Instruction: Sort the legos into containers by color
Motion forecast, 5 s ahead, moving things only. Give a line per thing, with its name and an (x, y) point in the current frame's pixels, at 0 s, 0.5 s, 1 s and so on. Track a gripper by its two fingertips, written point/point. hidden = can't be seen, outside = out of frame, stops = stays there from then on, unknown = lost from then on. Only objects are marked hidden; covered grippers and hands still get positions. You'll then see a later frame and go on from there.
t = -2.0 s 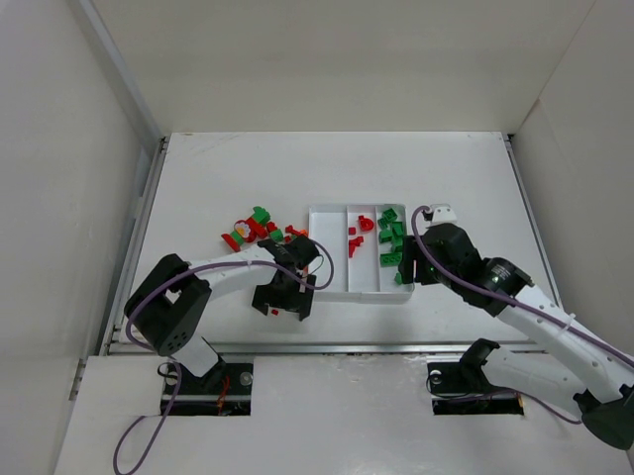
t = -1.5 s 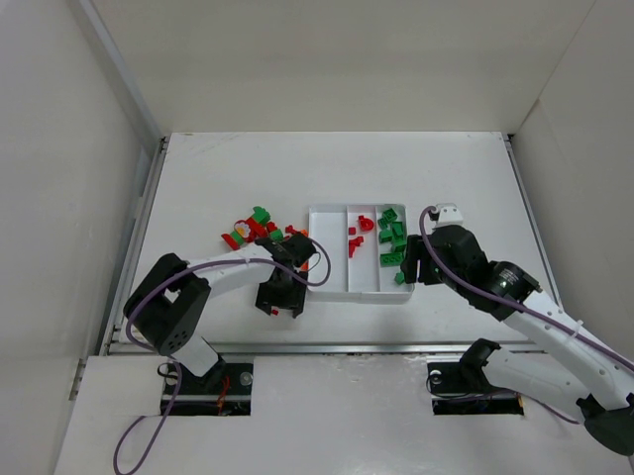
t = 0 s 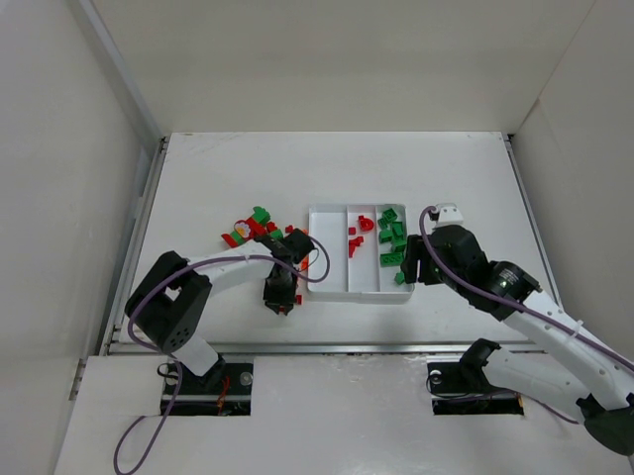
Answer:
tiny red lego: (277, 312) hidden hidden hidden (373, 253) hidden hidden hidden (373, 253) stops
robot's left gripper: (280, 312)/(286, 312) (294, 264)/(299, 266) (348, 237)/(352, 241) (353, 232)/(367, 258) (346, 227)/(361, 259) (221, 196)/(262, 199) (165, 238)/(204, 222) (158, 247)/(195, 227) stops
robot's right gripper: (402, 264)/(426, 261) (399, 251)/(424, 247) (399, 243)/(425, 240) (399, 241)/(426, 238) (402, 231)/(429, 229) (353, 231)/(376, 223) (283, 293)/(296, 280) (287, 308)/(299, 298) (288, 308)/(305, 297) (290, 308)/(306, 298) (294, 303)/(298, 300)

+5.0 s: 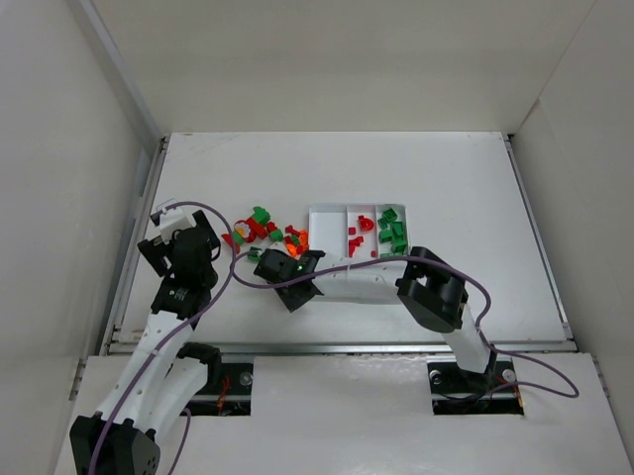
robot's left gripper: (159, 248)/(196, 228) (161, 247)/(199, 228) (209, 223)/(248, 232) (267, 254)/(272, 279) (287, 270)/(280, 298) (291, 274)/(284, 291) (301, 284)/(294, 296) (299, 282)/(293, 292) (296, 280)/(293, 285) (315, 245)/(314, 251) (362, 244)/(362, 250)
robot's right gripper: (293, 304)/(299, 300) (287, 298)/(291, 295) (340, 251)/(346, 250) (372, 246)/(377, 245) (359, 240)/(376, 236) (354, 235)/(372, 231) (358, 234)/(376, 230) (361, 234)/(379, 230) (362, 236)/(380, 231) (374, 224)/(392, 222) (390, 202)/(408, 203)

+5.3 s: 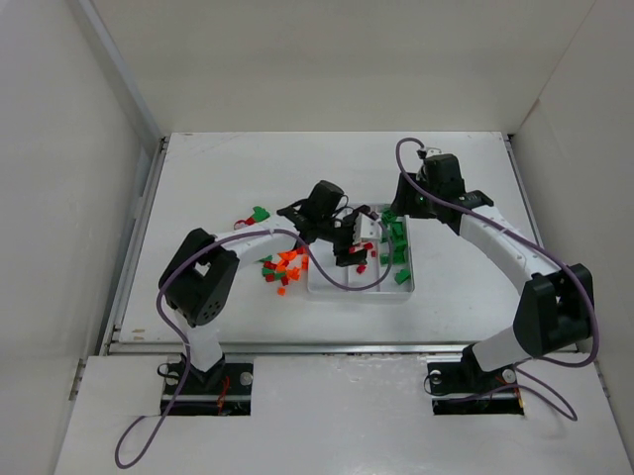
small red lego brick: (284, 280) (284, 280) hidden hidden hidden hidden hidden hidden hidden (372, 266) (372, 266)
robot's left gripper: (369, 235)/(367, 262) (321, 238)/(321, 244) (285, 265)/(287, 277) (284, 267)/(287, 277) (286, 273)/(288, 285) (286, 277)/(287, 290) (287, 280)/(288, 287) (303, 248)/(304, 255) (358, 244)/(357, 258) (353, 235)/(353, 253) (265, 263)/(266, 272)

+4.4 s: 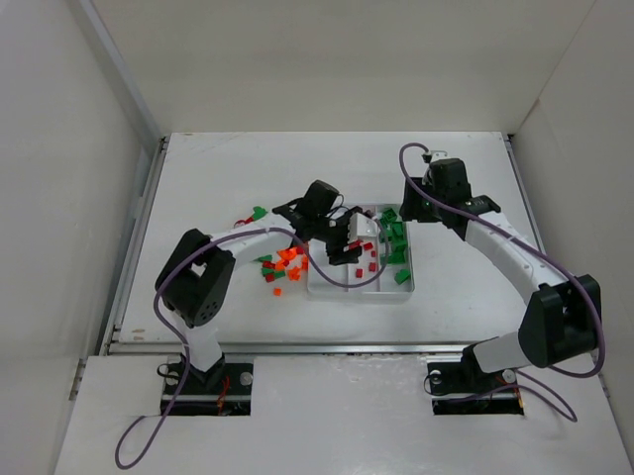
small red lego brick: (269, 278) hidden hidden hidden hidden hidden hidden (368, 265) (367, 272) stops
robot's left gripper: (359, 238)/(359, 260) (272, 252)/(274, 260) (261, 275)/(261, 286) (269, 277)/(267, 288) (277, 272)/(275, 286) (278, 278)/(278, 283) (315, 232)/(315, 237) (370, 241)/(366, 263) (332, 230)/(329, 246) (281, 277)/(274, 293) (285, 281)/(278, 292)
robot's right gripper: (401, 211)/(420, 211) (392, 218)/(411, 217) (387, 216)/(406, 214) (388, 216)/(407, 214) (389, 217)/(409, 215) (390, 217)/(409, 215) (390, 215)/(410, 213) stops

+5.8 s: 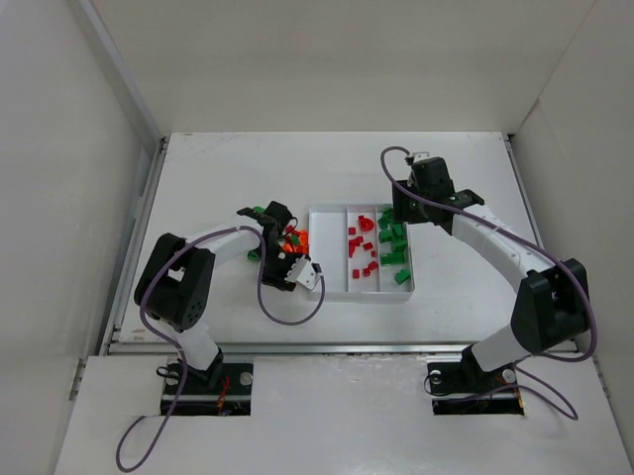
small orange lego brick: hidden hidden (296, 272) (296, 272) hidden hidden hidden hidden hidden hidden (316, 264)
robot's left gripper: (293, 278)/(286, 290) (291, 283)/(288, 288) (289, 266)/(286, 272) (327, 244)/(323, 257) (316, 242)/(314, 248) (296, 264)/(293, 277) (303, 267)/(298, 278) (301, 270)/(299, 275) (292, 270)/(290, 274) (320, 250)/(319, 256) (316, 236)/(316, 244)

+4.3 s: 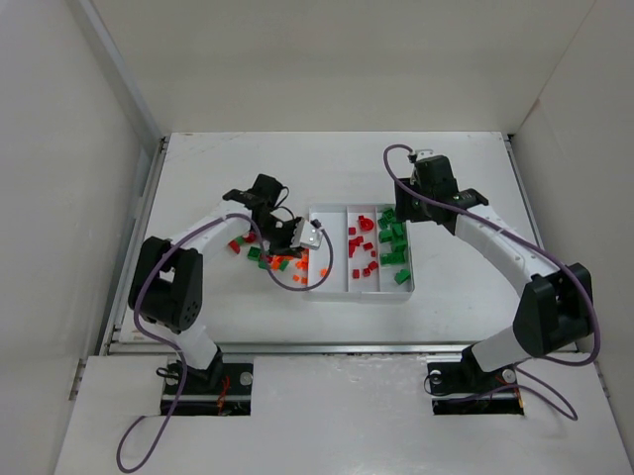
round orange lego piece: hidden (286, 251) (286, 251) (286, 251) (286, 251) (285, 251) (292, 244) (314, 241) (333, 248) stops
robot's left gripper: (304, 253)/(303, 257) (329, 239)/(326, 259) (291, 236)/(292, 246) (286, 240)/(288, 249) (286, 243)/(287, 246) (285, 244)/(286, 246) (288, 240)/(288, 242) (317, 226)/(318, 228) (322, 223)/(323, 237) (281, 247)/(278, 262) (289, 249)/(285, 262)

